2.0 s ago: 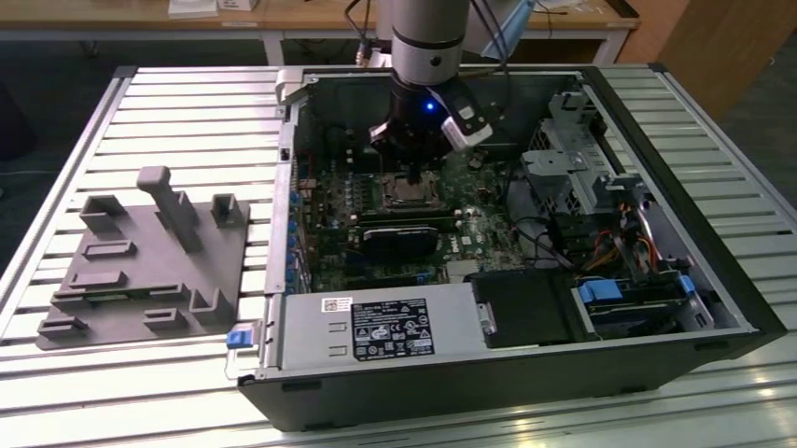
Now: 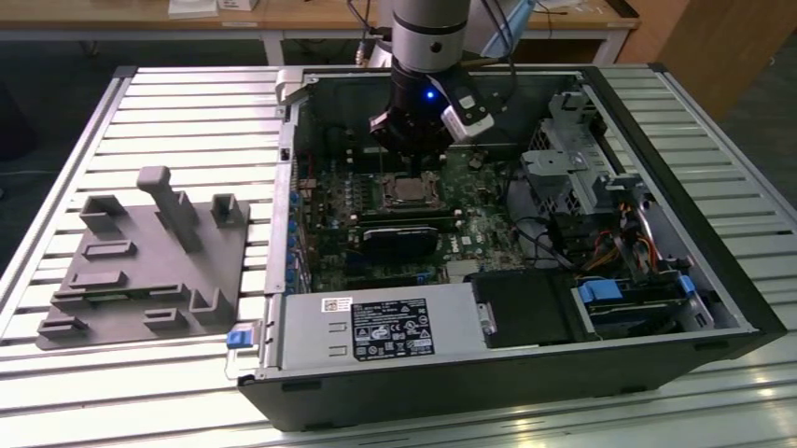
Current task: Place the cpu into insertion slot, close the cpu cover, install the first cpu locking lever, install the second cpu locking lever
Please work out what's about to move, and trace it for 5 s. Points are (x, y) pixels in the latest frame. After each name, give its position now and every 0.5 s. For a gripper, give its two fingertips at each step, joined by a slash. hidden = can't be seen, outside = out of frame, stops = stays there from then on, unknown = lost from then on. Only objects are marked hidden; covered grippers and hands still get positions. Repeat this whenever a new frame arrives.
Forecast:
gripper: (414, 179)/(414, 179) (414, 179)/(414, 179) (414, 179)/(414, 179) (410, 179)/(409, 179) (403, 180)/(402, 180) (397, 180)/(396, 180) (392, 180)/(392, 181) stops

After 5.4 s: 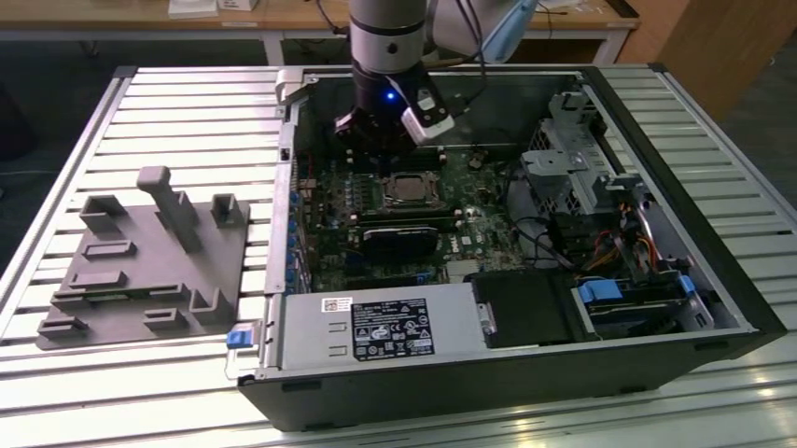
gripper: (385, 180)/(385, 180) (384, 181)/(383, 181) (381, 180)/(381, 180) (379, 178)/(379, 178) (378, 173)/(378, 173) (375, 168)/(375, 168) (373, 162)/(372, 162) (372, 157)/(371, 157) (372, 156)/(372, 156) (377, 156)/(377, 156) (385, 156)/(385, 156)

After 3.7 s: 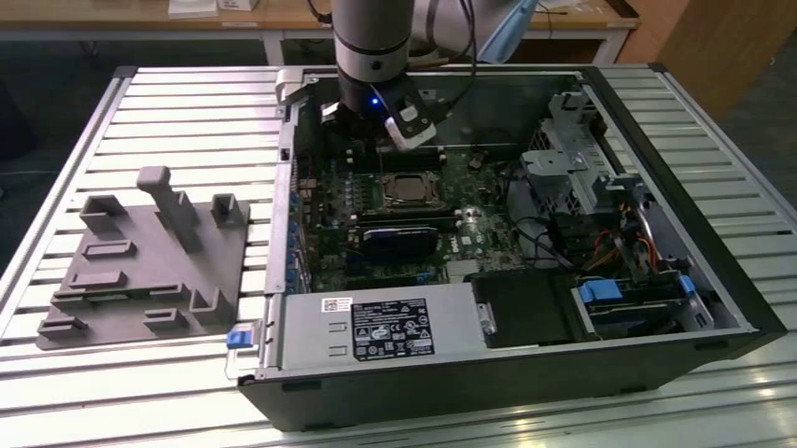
metal cpu locking lever: (381, 159) (387, 161) (392, 162) (398, 163) (403, 164) stops
gripper: (372, 156)/(372, 157) (374, 156)/(374, 156) (380, 156)/(380, 156) (389, 156)/(388, 156) (395, 156)/(395, 156) (400, 156)/(399, 156) (400, 156)/(400, 156) (405, 160)/(405, 160) (409, 163)/(409, 163) stops

